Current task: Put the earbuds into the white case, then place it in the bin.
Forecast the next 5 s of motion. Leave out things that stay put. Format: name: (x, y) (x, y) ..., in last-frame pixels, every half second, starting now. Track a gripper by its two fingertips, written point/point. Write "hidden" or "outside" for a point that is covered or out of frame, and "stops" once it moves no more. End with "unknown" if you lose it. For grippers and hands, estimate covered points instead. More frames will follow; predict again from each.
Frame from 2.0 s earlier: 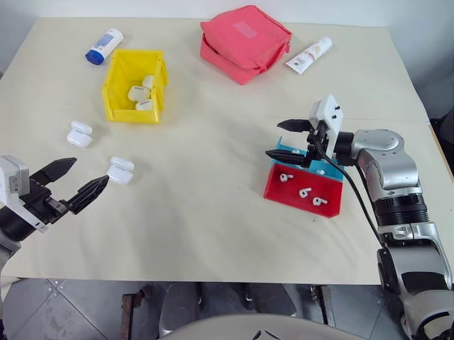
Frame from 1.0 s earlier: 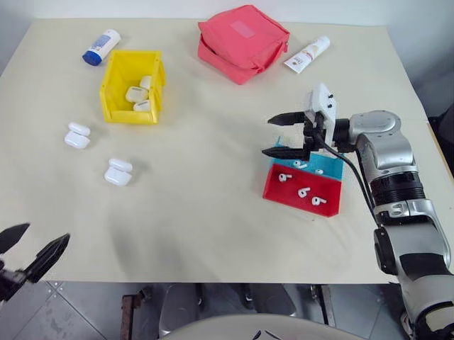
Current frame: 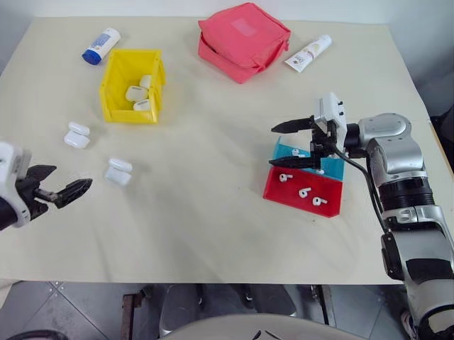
white earbud charging case: (118, 171) (121, 171) (123, 169) (123, 168) (123, 167) (126, 165) (123, 164) (182, 127) (235, 143) (251, 173) (254, 180)
white earbud: (319, 201) (321, 201) (321, 201) (321, 201) (322, 201) (324, 202) (323, 202) (328, 203) (325, 203) (329, 204) (330, 205)
white earbud: (297, 153) (299, 153) (300, 153) (301, 153) (301, 153) (303, 154) (302, 154) (308, 155) (305, 154) (309, 155) (310, 156)
left gripper: (57, 167)/(92, 180) (87, 164)/(117, 171) (106, 166)/(130, 172) (117, 167)/(139, 176) (116, 164)/(137, 183) (117, 162)/(137, 181) (114, 160)/(132, 178) (175, 123)/(194, 144) (228, 134)/(244, 163) (245, 162)/(259, 192) (248, 169)/(261, 201)
right gripper: (271, 130)/(269, 162) (278, 139)/(275, 171) (283, 137)/(278, 170) (284, 137)/(279, 170) (285, 137)/(279, 170) (286, 137)/(279, 169) (286, 137)/(279, 168) (289, 144)/(281, 176) (306, 157)/(296, 190) (326, 175)/(316, 208) (332, 188)/(327, 217)

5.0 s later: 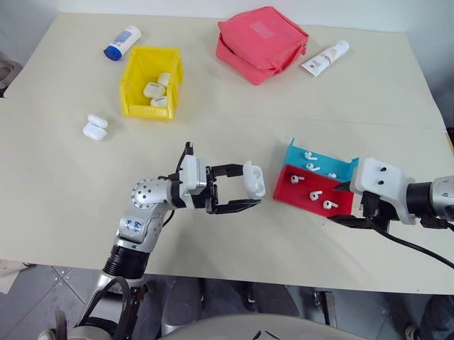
white earbud charging case: (254, 180) (251, 184) (253, 188) (252, 187) (250, 187) (249, 183) (247, 176) (240, 181) (236, 183) stops
white earbud: (330, 205) (330, 205) (329, 204) hidden hidden hidden (275, 156) (255, 165) (238, 175) (232, 170) (235, 169)
left gripper: (248, 169)/(261, 201) (246, 173)/(259, 205) (248, 176)/(260, 210) (247, 176)/(259, 209) (245, 175)/(257, 209) (244, 172)/(257, 205) (242, 166)/(256, 199) (236, 170)/(249, 205) (232, 171)/(247, 206) stops
right gripper: (332, 188)/(327, 217) (327, 196)/(321, 215) (326, 198)/(327, 211) (325, 198)/(325, 208) (324, 198)/(323, 206) (312, 184)/(310, 190) (271, 150)/(268, 161) (250, 159)/(248, 171) (234, 167)/(232, 181) (228, 162)/(226, 175) (232, 161)/(229, 174)

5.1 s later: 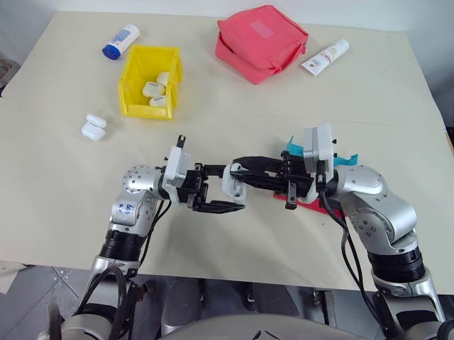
white earbud charging case: (235, 183) (240, 184) (243, 182) (241, 178) (231, 169) (230, 168) (228, 166) (231, 163) (233, 164) (232, 168) (232, 172)
white earbud: (236, 169) (242, 171) (249, 171) (246, 170) (238, 163) (235, 161) (233, 157) (237, 155) (239, 156) (237, 160) (237, 164)
left gripper: (231, 170)/(245, 206) (235, 172)/(248, 207) (238, 170)/(249, 205) (236, 166)/(248, 201) (226, 160)/(240, 193) (225, 158)/(239, 192) (223, 156)/(238, 188) (226, 154)/(240, 186) (228, 155)/(243, 188) (227, 159)/(242, 192) (226, 162)/(242, 196)
right gripper: (233, 161)/(230, 174) (239, 163)/(237, 177) (245, 165)/(244, 178) (243, 163)/(241, 176) (234, 155)/(233, 186) (267, 149)/(261, 176) (319, 149)/(306, 170) (379, 178)/(362, 195) (327, 142)/(312, 159) (314, 139)/(301, 155) (308, 139)/(297, 154)

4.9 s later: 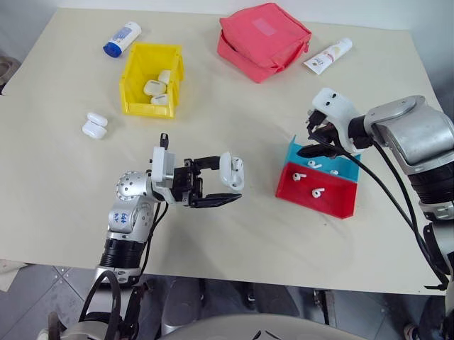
white earbud charging case: (232, 172) (233, 173) (232, 173) (231, 173) (231, 172) (227, 173) (224, 160) (228, 162) (228, 168) (233, 171) (231, 170)
white earbud: (237, 164) (238, 165) (237, 165) (236, 165) (236, 164) (232, 166) (231, 152) (233, 152) (235, 159) (240, 164) (238, 163)
white earbud: hidden hidden hidden (306, 150) (301, 142) (274, 132) (260, 147) (231, 163) (229, 170) (237, 176) (236, 176)
left gripper: (226, 162)/(242, 195) (227, 163)/(243, 196) (226, 163)/(242, 196) (226, 163)/(242, 196) (226, 162)/(242, 195) (222, 164)/(237, 195) (219, 151)/(233, 183) (223, 152)/(238, 186) (224, 159)/(240, 191) (228, 161)/(242, 195) (226, 160)/(238, 193)
right gripper: (308, 138)/(297, 153) (310, 143)/(299, 156) (308, 145)/(300, 155) (305, 147)/(301, 154) (300, 140)/(297, 145) (272, 127)/(269, 137) (258, 141)/(255, 153) (230, 156)/(226, 169) (228, 164)/(224, 176) (235, 169)/(232, 183) (233, 169)/(230, 184)

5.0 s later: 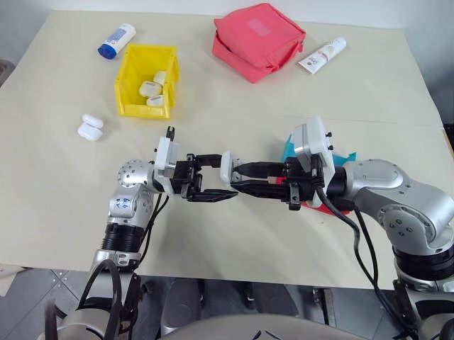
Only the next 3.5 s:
white earbud charging case: (231, 170) (232, 170) (238, 172) (243, 166) (233, 138) (142, 72) (134, 80) (152, 88)
left gripper: (226, 160)/(238, 193) (227, 159)/(239, 192) (233, 159)/(240, 191) (239, 152)/(246, 183) (229, 126)/(240, 157) (130, 69)/(157, 84) (119, 73)/(148, 86) (131, 71)/(162, 89)
right gripper: (233, 169)/(230, 184) (233, 160)/(230, 173) (234, 140)/(233, 150) (222, 160)/(220, 164) (258, 136)/(256, 143) (262, 124)/(252, 162) (263, 122)/(253, 159) (262, 120)/(254, 157)

